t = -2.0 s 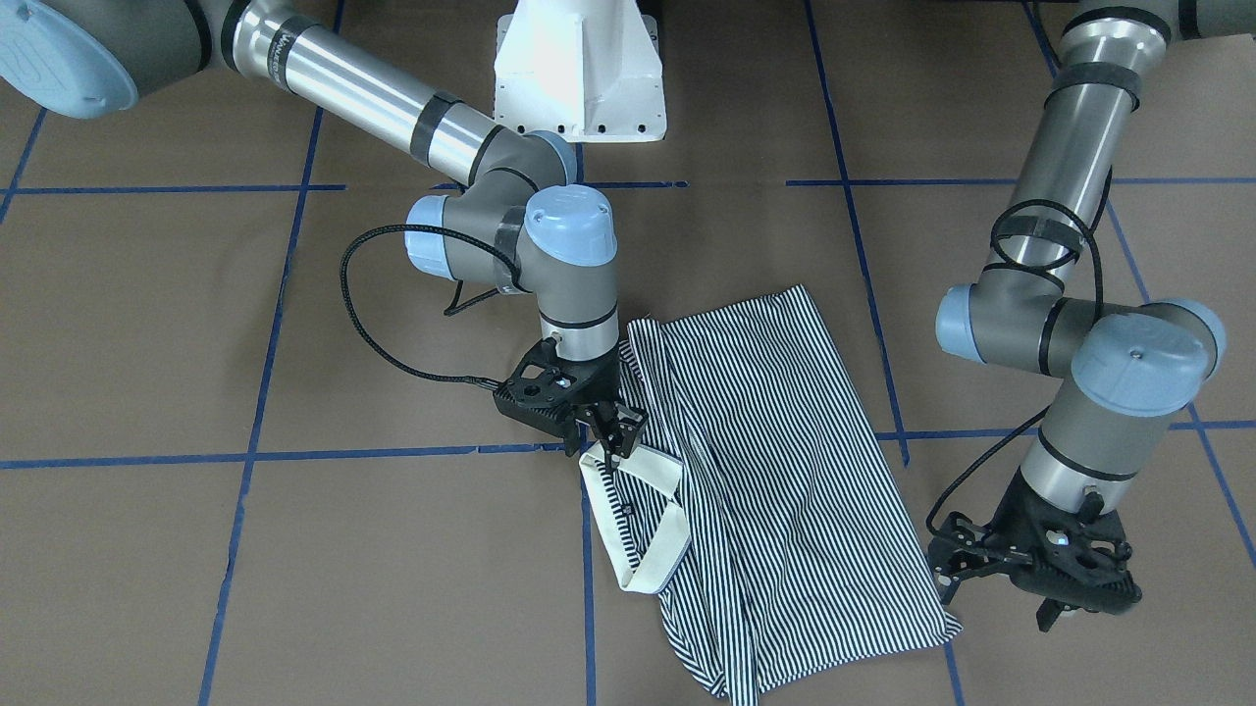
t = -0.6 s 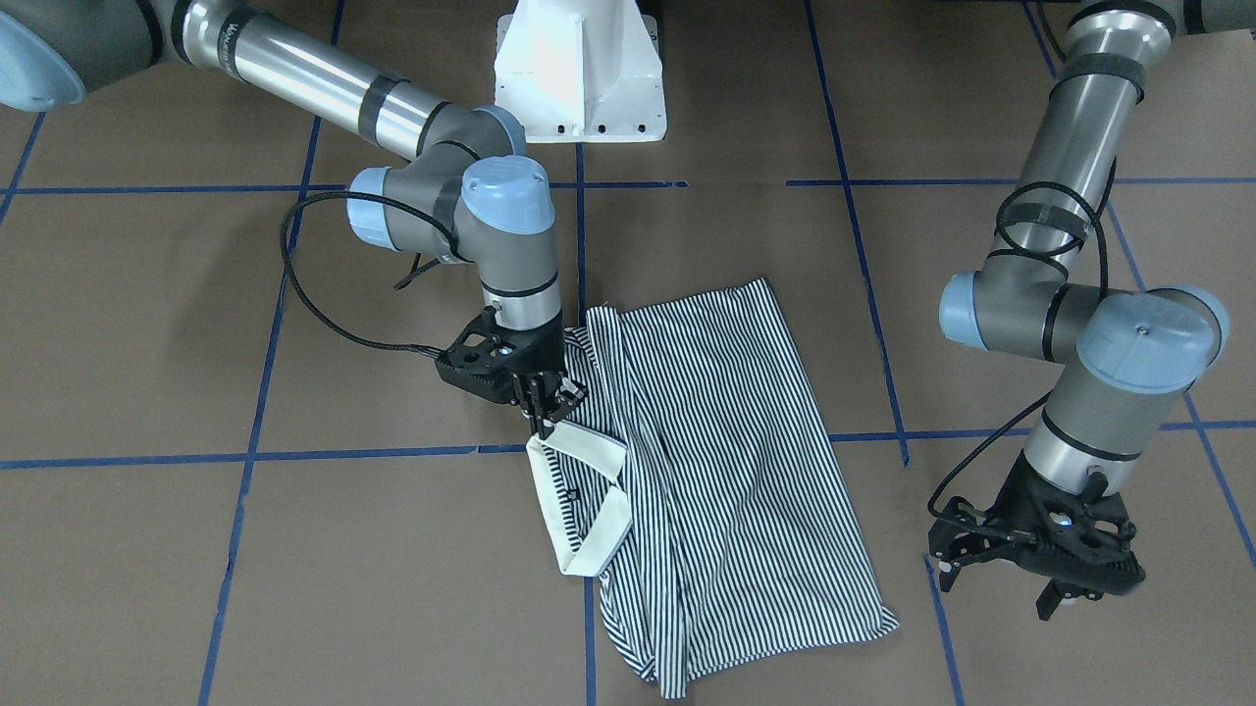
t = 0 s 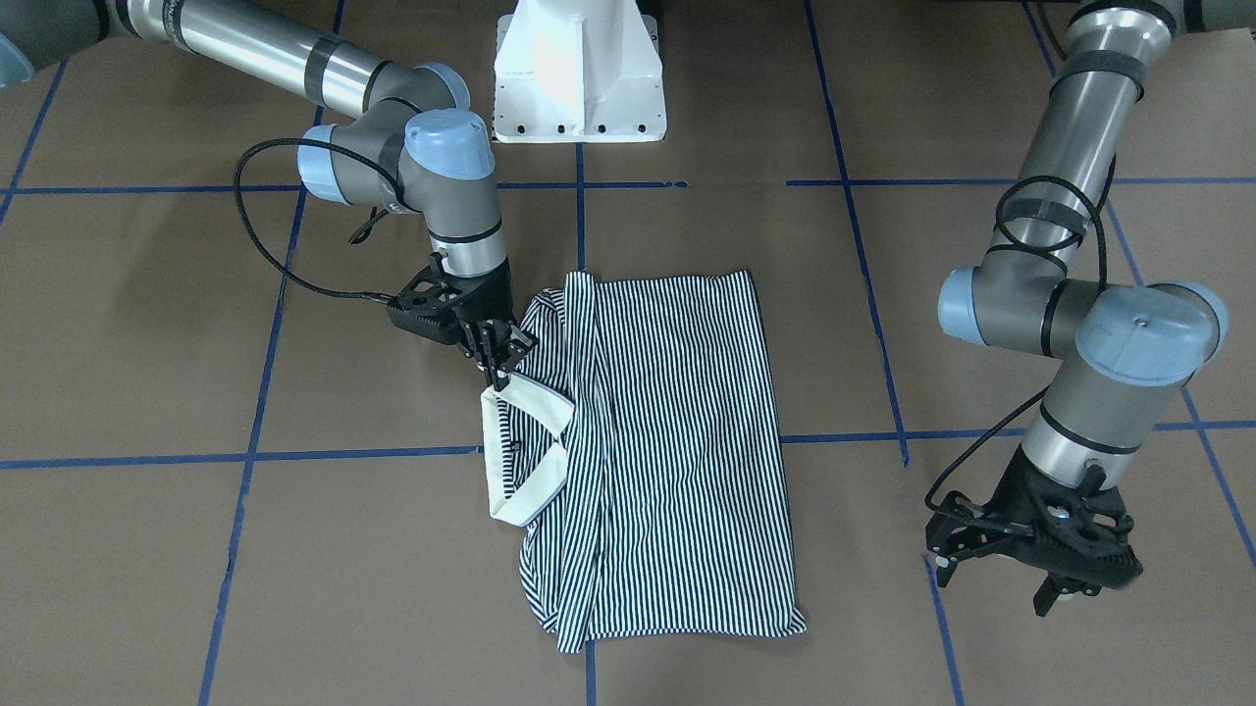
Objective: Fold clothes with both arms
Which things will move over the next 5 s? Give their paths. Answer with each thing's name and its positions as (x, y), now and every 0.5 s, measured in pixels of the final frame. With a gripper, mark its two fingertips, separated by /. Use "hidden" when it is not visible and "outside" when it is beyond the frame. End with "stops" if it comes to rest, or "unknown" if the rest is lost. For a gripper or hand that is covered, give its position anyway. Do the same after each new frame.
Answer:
robot's left gripper: (1032, 608)/(942, 580) (1028, 606)/(938, 578) (1026, 605)/(936, 577) (1024, 592)/(936, 564) (1019, 584)/(933, 555) (1021, 577)/(936, 548) stops
robot's right gripper: (500, 387)/(497, 385) (503, 373)/(456, 360) (524, 321)/(455, 312) (559, 308)/(494, 306) (589, 285)/(523, 300) (595, 286)/(544, 300) (605, 270)/(565, 285) (593, 274)/(564, 287) (591, 276)/(567, 288) stops

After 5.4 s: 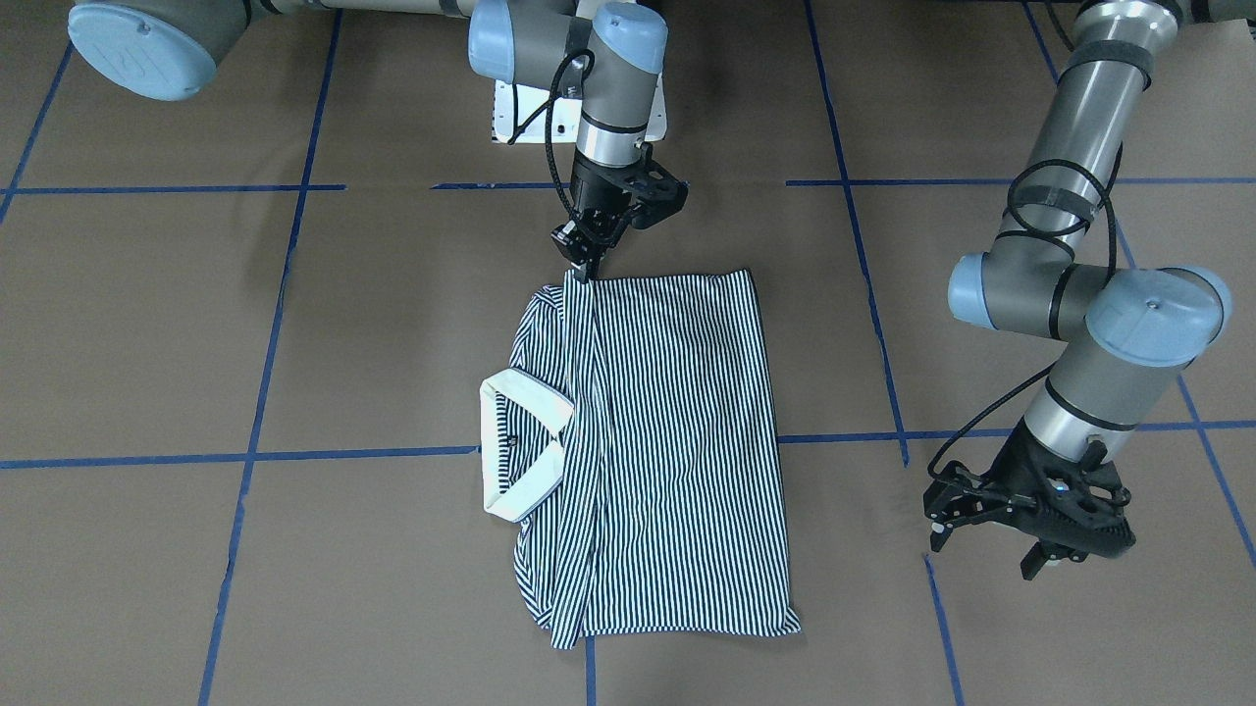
robot's left gripper: (1020, 573)/(936, 546) (1019, 573)/(935, 546) (1019, 574)/(935, 547) (1018, 573)/(934, 546) (1017, 573)/(933, 546) (1017, 574)/(933, 547) (1004, 566)/(922, 538) (974, 550)/(895, 521) (969, 543)/(891, 513) (974, 538)/(898, 509) (979, 537)/(903, 509)
robot's right gripper: (590, 279)/(581, 284) (588, 277)/(587, 278) (592, 278)/(591, 278) (568, 278)/(567, 278) (529, 248)/(528, 248) (543, 233)/(528, 236) (561, 256)/(490, 268) (578, 343)/(502, 350) (584, 449)/(531, 449) (597, 495)/(554, 494) (590, 503)/(553, 503)

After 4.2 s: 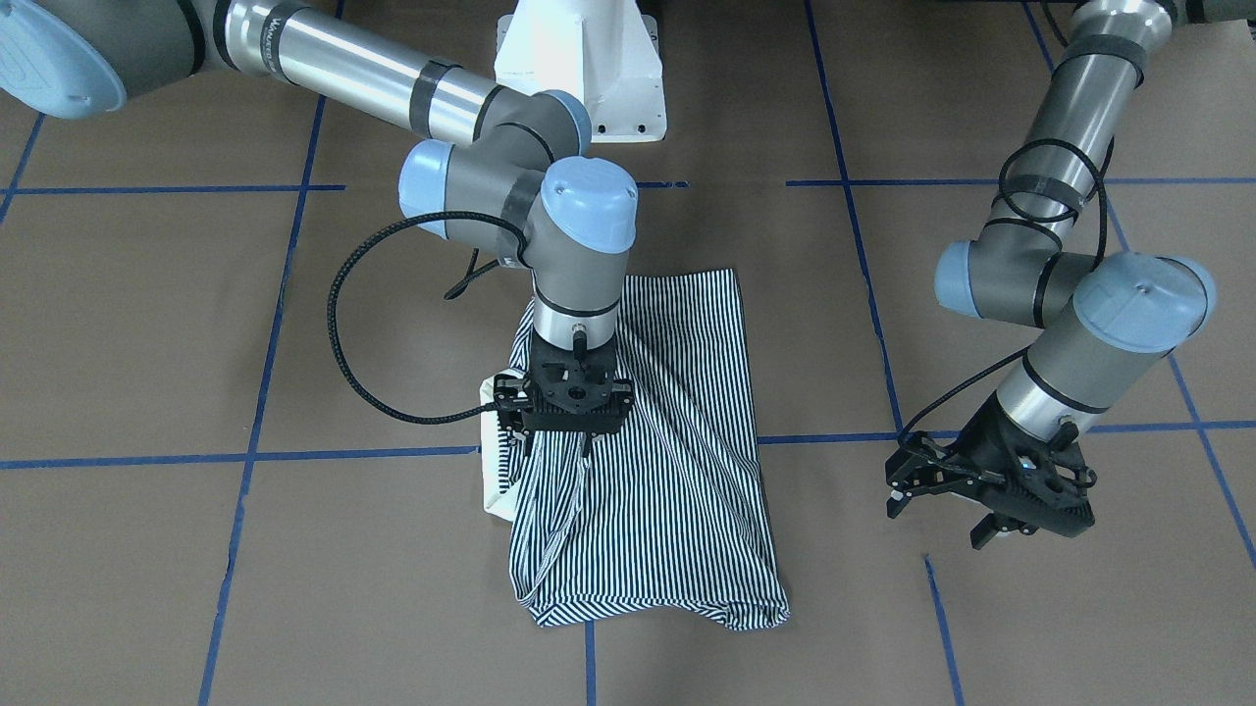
robot's left gripper: (970, 540)/(893, 511) (977, 538)/(900, 509) (980, 537)/(903, 509) (980, 537)/(903, 509) (980, 537)/(903, 508) (978, 536)/(901, 507) (973, 530)/(896, 500) (926, 468)/(855, 441) (832, 342)/(775, 323) (771, 297)/(735, 292) (745, 294)/(715, 293)
robot's right gripper: (589, 470)/(539, 469) (596, 500)/(555, 499) (582, 504)/(553, 505) (557, 518)/(557, 518) (525, 544)/(524, 544) (508, 549)/(506, 550) (525, 566)/(455, 573) (506, 504)/(419, 511) (507, 379)/(431, 378) (522, 316)/(452, 314) (522, 314)/(452, 311)

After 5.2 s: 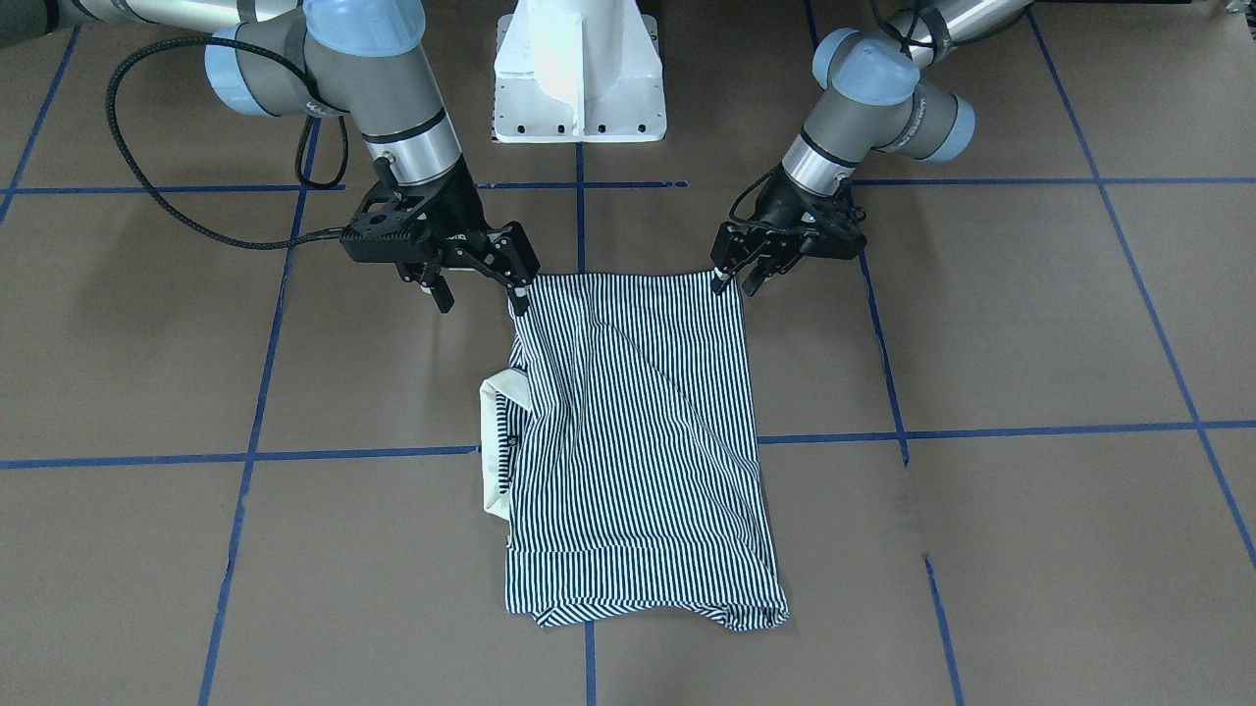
robot's left gripper: (741, 293)/(712, 292) (741, 296)/(713, 295) (735, 295)/(709, 294) (725, 294)/(711, 294) (716, 292)/(715, 292) stops
robot's right gripper: (522, 314)/(452, 312) (522, 314)/(453, 312) (521, 315)/(452, 313) (523, 314)/(454, 312) (538, 306)/(472, 302) (574, 313)/(519, 299) (582, 327)/(530, 307) (581, 316)/(535, 296) (578, 319)/(534, 298) (575, 318)/(540, 300) (569, 314)/(551, 304)

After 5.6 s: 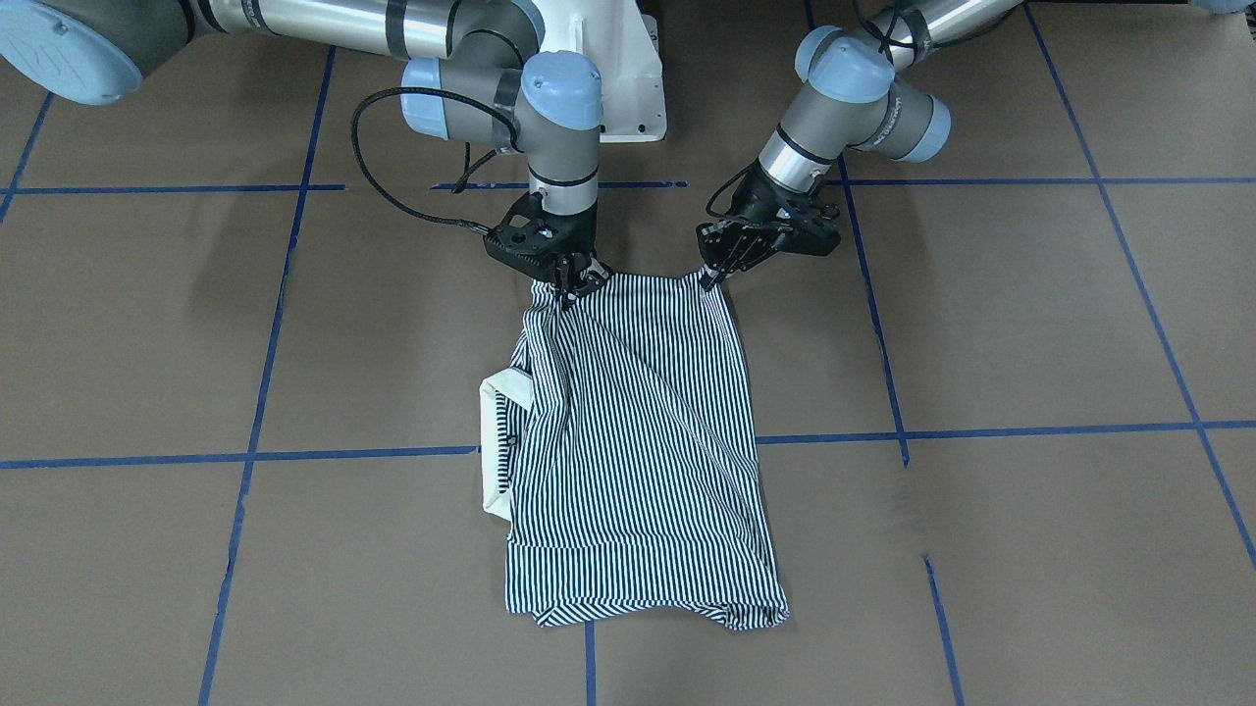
striped shirt with white collar: (634, 453) (629, 400) (624, 346) (621, 304) (623, 332) (626, 360) (627, 368) stops
robot's left gripper: (705, 290)/(705, 290) (701, 282)/(700, 282) (694, 197)/(693, 197) (695, 151)/(695, 151) (699, 225)/(698, 225) (720, 320)/(719, 321) (741, 411)/(740, 412) (760, 421)/(733, 420) (821, 412)/(746, 398) stops
robot's right gripper: (570, 309)/(563, 305) (570, 302)/(566, 301) (544, 230)/(541, 229) (535, 173)/(531, 172) (569, 303)/(565, 301) (565, 393)/(562, 392) (559, 404)/(555, 403) (565, 418)/(537, 408) (604, 405)/(530, 390) (616, 370)/(545, 364) (597, 379)/(529, 373)

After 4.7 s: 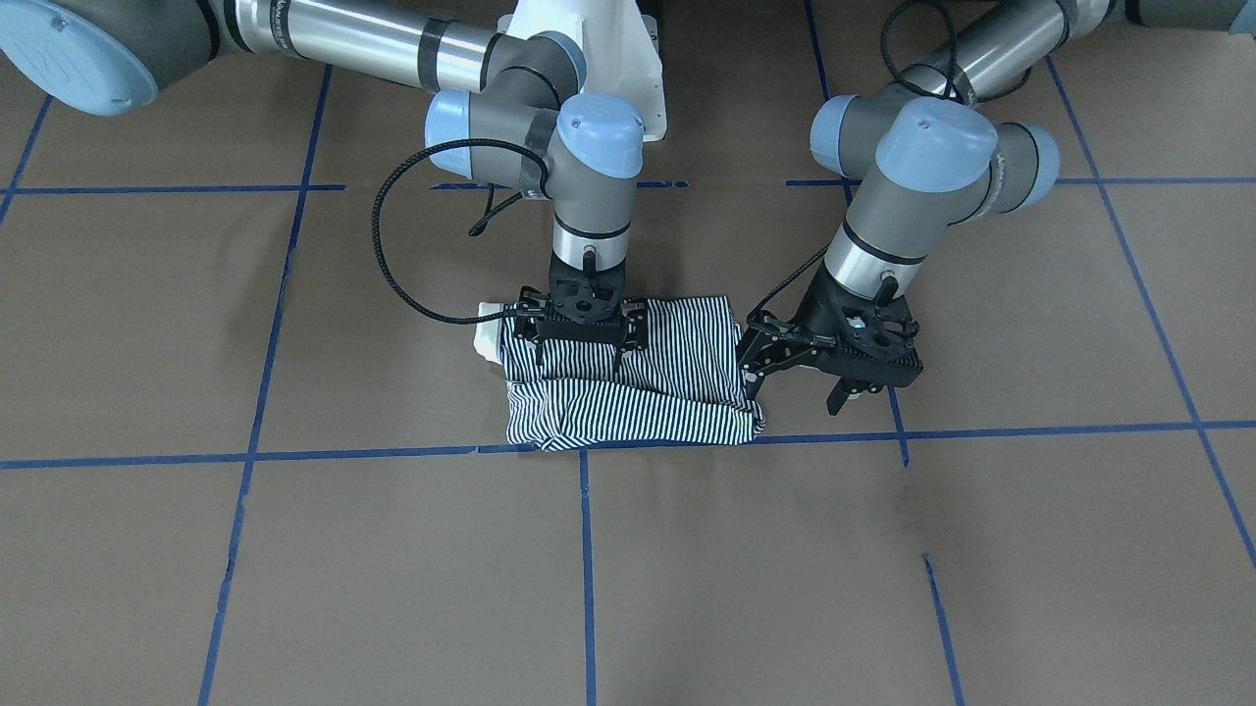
striped shirt with white collar: (628, 373) (627, 378) (626, 386) (626, 398) stops
robot's left gripper: (826, 410)/(752, 396) (827, 409)/(752, 395) (827, 402)/(752, 390) (810, 405)/(738, 397) (765, 414)/(709, 414) (732, 408)/(722, 408) (735, 407)/(728, 408) (736, 407)/(735, 407) (754, 382)/(753, 382) (765, 374)/(749, 372) (832, 344)/(766, 328)
robot's right gripper: (608, 368)/(539, 363) (590, 405)/(520, 397) (570, 502)/(495, 489) (564, 533)/(479, 521) (538, 513)/(452, 503) (534, 510)/(449, 500) (533, 509)/(449, 499) (532, 508)/(448, 498) (522, 501)/(437, 492) (506, 502)/(422, 494) (359, 495)/(264, 501)

